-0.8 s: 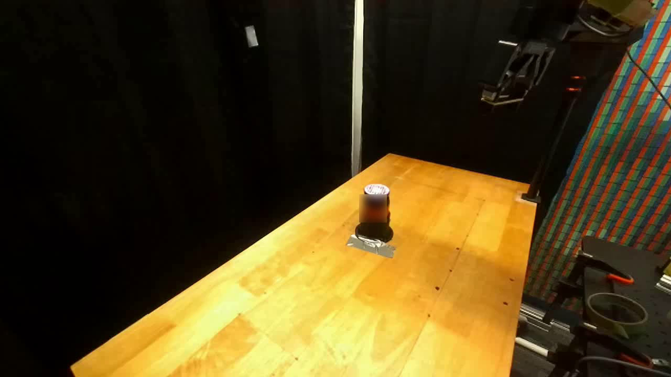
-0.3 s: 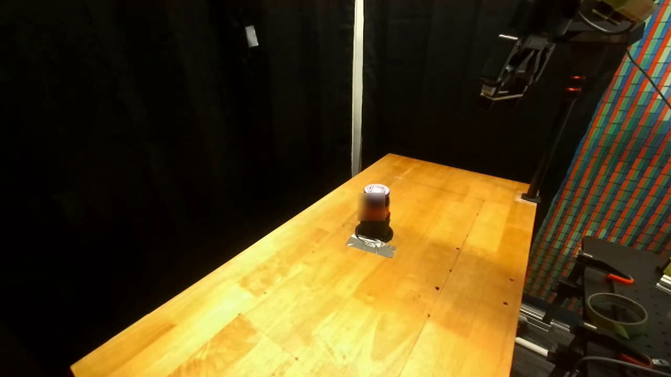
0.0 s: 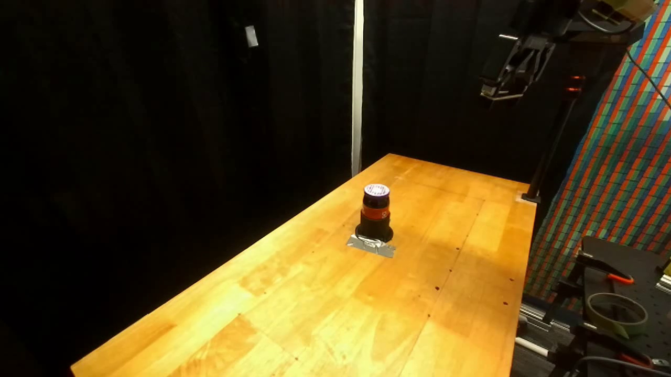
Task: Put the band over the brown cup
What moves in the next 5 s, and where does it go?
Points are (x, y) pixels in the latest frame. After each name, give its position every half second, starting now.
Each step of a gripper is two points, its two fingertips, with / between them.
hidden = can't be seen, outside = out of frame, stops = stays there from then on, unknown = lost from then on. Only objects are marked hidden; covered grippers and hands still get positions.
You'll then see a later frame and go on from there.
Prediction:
thin rubber band: (502, 93) (486, 97) (424, 124) (377, 149) (369, 168) (372, 182) (374, 190) (381, 193) (385, 198) stops
gripper: (506, 105)/(482, 109) (493, 103)/(467, 111) (421, 125)/(395, 139) (386, 152)/(361, 164) (381, 171)/(356, 181) (385, 185)/(360, 195) (388, 194)/(362, 204) (392, 194)/(367, 204) (401, 203)/(377, 213) (397, 211)/(382, 217) (396, 213)/(394, 214)

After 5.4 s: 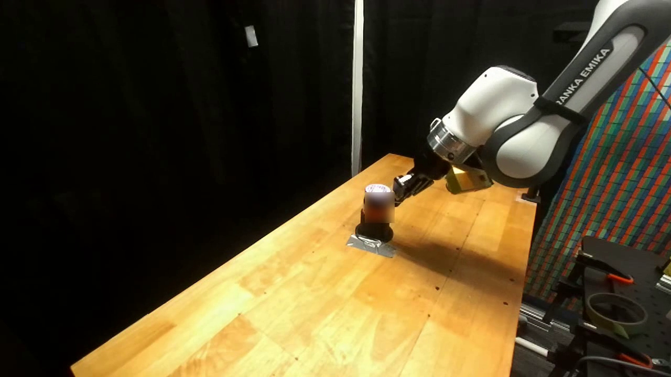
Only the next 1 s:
gripper: (393, 205)/(391, 205) (397, 198)/(396, 198) (399, 191)/(398, 191)

